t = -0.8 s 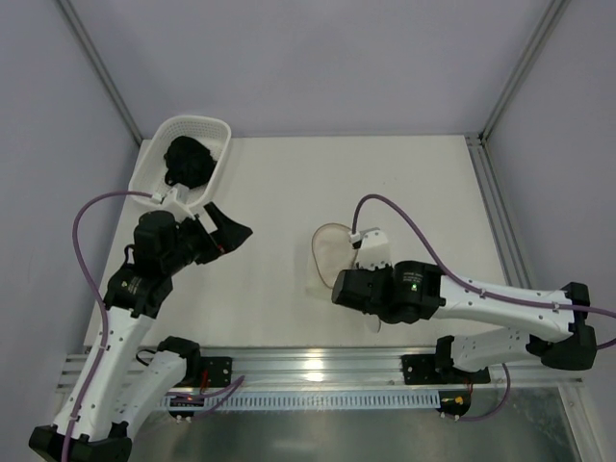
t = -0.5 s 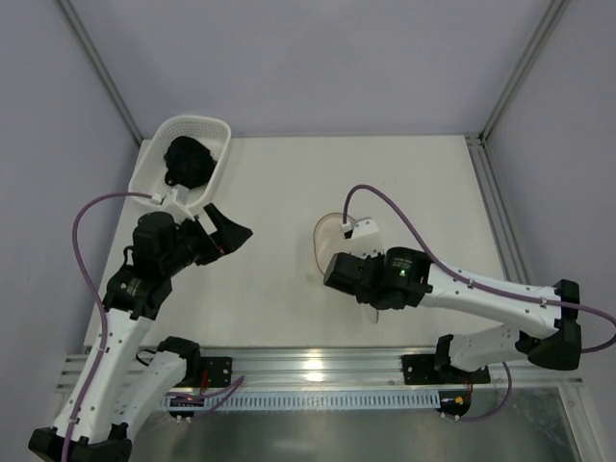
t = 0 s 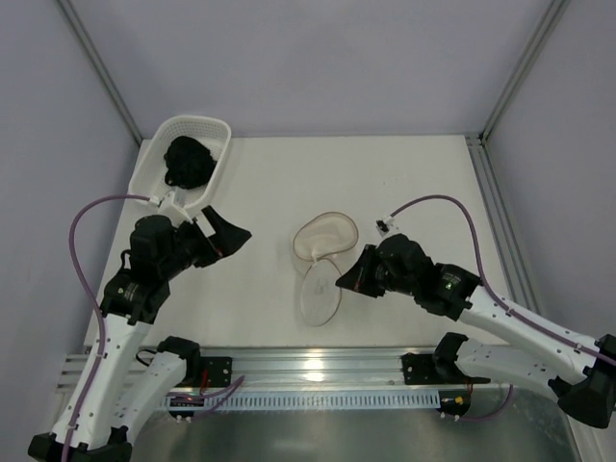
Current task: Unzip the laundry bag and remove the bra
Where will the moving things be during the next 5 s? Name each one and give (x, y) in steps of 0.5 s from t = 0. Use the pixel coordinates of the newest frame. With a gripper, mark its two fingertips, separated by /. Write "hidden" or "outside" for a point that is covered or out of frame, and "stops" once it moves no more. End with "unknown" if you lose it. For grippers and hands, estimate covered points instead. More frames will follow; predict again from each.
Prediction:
round white mesh laundry bag: (323, 266) (309, 260) (307, 251) (305, 253) (306, 254) (308, 249) (308, 248) (304, 249) (297, 232) (293, 215) (300, 210)
robot's left gripper: (224, 244)/(249, 233) (248, 270)/(265, 261) (251, 293)/(251, 274) (257, 291)/(256, 262) (260, 285)/(259, 255) (264, 291)/(267, 261) (284, 266)/(286, 255) (285, 251)/(285, 251) (265, 231)/(265, 231) (267, 215)/(267, 215) (280, 202)/(304, 214)
robot's right gripper: (338, 283)/(338, 283) (318, 269)/(318, 269) (316, 258)/(316, 258) (311, 261)/(311, 261) (313, 262)/(312, 263) (311, 255)/(311, 255) (310, 259)/(310, 259) (320, 261)/(332, 267) (354, 280)/(376, 284) (353, 287)/(374, 289) (353, 289)/(374, 291)

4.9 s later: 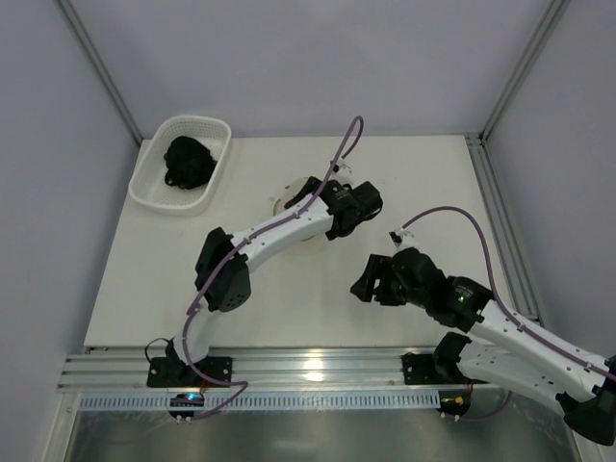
round white mesh laundry bag: (300, 209) (301, 216) (297, 219) (297, 221) (303, 226) (303, 227) (309, 226) (364, 207) (416, 196) stops
robot's left gripper: (286, 205)/(299, 212) (272, 201)/(302, 212) (231, 216)/(273, 213) (221, 249)/(259, 244) (207, 258)/(243, 251) (213, 262)/(251, 256) (213, 263)/(251, 257) (214, 263)/(251, 257) (227, 269)/(262, 266) (237, 266)/(269, 264) (248, 261)/(278, 261)
robot's right gripper: (352, 289)/(374, 291) (359, 290)/(381, 291) (330, 266)/(361, 262) (275, 220)/(305, 215) (294, 231)/(322, 225) (302, 220)/(319, 218) (319, 243)/(319, 243) (384, 214)/(384, 214) (444, 182)/(444, 182) (479, 187)/(480, 188) (400, 166)/(402, 166)

